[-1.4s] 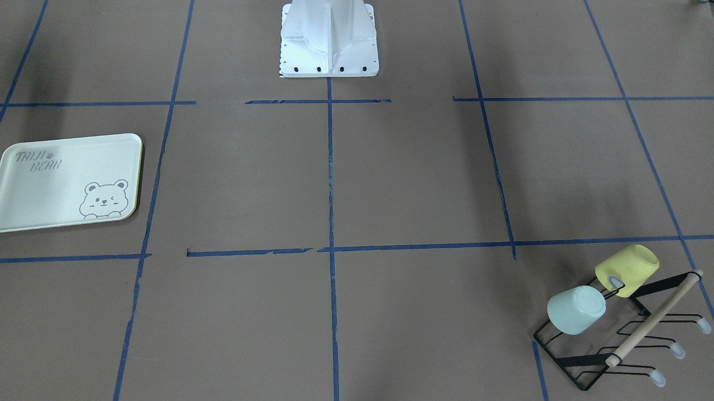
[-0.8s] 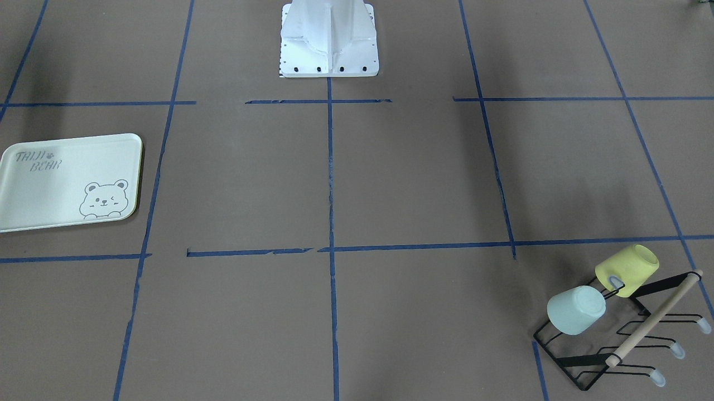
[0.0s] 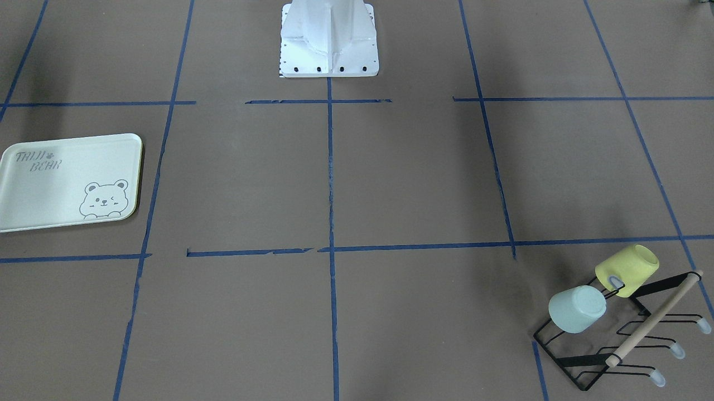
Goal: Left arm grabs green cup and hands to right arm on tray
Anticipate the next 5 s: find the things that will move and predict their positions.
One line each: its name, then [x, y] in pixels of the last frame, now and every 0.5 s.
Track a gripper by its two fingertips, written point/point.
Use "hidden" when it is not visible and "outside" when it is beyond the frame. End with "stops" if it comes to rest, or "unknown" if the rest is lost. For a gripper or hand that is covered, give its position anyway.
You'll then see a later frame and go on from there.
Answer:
pale green cup: [577, 310] [577, 310] [577, 310] [577, 310] [577, 310] [577, 310] [577, 310] [586, 310] [604, 310] [588, 266] [531, 230]
robot's left gripper: outside outside outside/[695, 147] [685, 230]/[629, 226] [648, 292]/[593, 291] [612, 298]/[561, 297] [606, 302]/[557, 302] [598, 307]/[562, 308] [627, 306]/[590, 308] [620, 251]/[581, 253] [545, 233]/[514, 235]

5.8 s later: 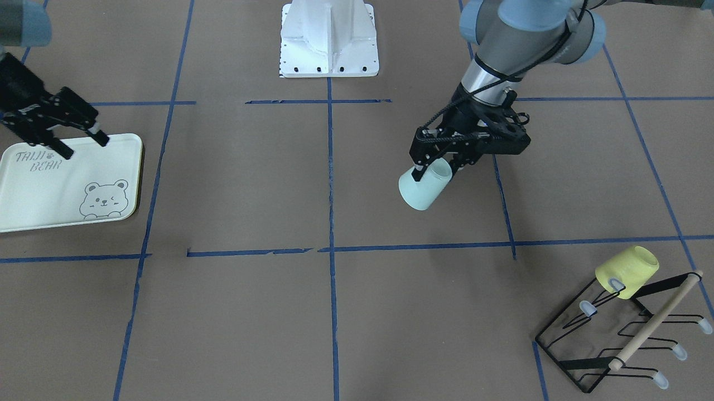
pale green cup: [425, 185] [374, 133] [337, 94] [331, 85] [325, 76] [319, 68] [314, 66] [310, 63] [306, 63] [305, 72] [292, 97]
robot's left gripper: [444, 178]/[417, 178] [384, 131]/[362, 125] [347, 89]/[334, 75] [340, 77]/[332, 59] [334, 80]/[326, 62] [329, 76]/[321, 59] [322, 69]/[314, 52] [319, 68]/[311, 51] [319, 68]/[311, 51] [336, 86]/[325, 64] [376, 157]/[360, 147]
robot's right gripper: [105, 145]/[70, 157] [186, 105]/[166, 126] [205, 75]/[201, 107] [260, 44]/[264, 81] [286, 28]/[291, 68] [293, 28]/[299, 67] [295, 30]/[300, 69] [302, 39]/[305, 64] [306, 48]/[307, 57] [305, 53]/[306, 54] [304, 87]/[304, 88]

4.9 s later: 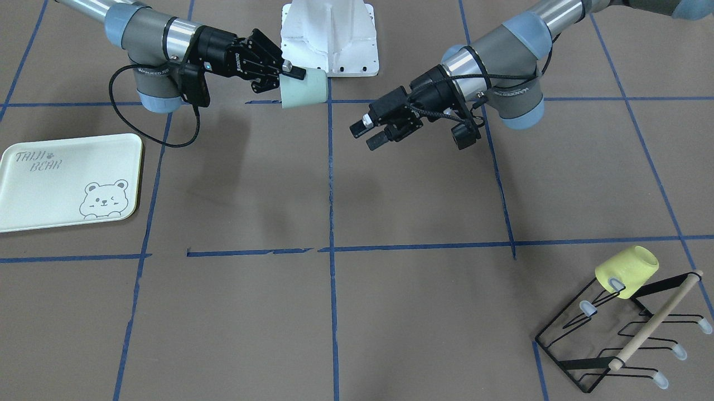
pale green cup: [303, 88] [236, 145] [146, 182] [30, 175] [13, 170] [5, 166] [26, 168] [44, 170] [52, 173] [59, 175] [61, 176]
robot's left gripper: [367, 144]/[353, 132] [448, 202]/[419, 200] [567, 204]/[529, 201] [676, 161]/[628, 153] outside/[710, 103] outside stops
robot's right gripper: [305, 76]/[304, 77] [267, 151]/[266, 152] [168, 184]/[167, 185] [41, 172]/[38, 173] [5, 161]/[2, 161] [5, 163]/[3, 163] [50, 169]/[47, 169] [68, 174]/[66, 174] [77, 171]/[60, 171] [33, 146]/outside outside

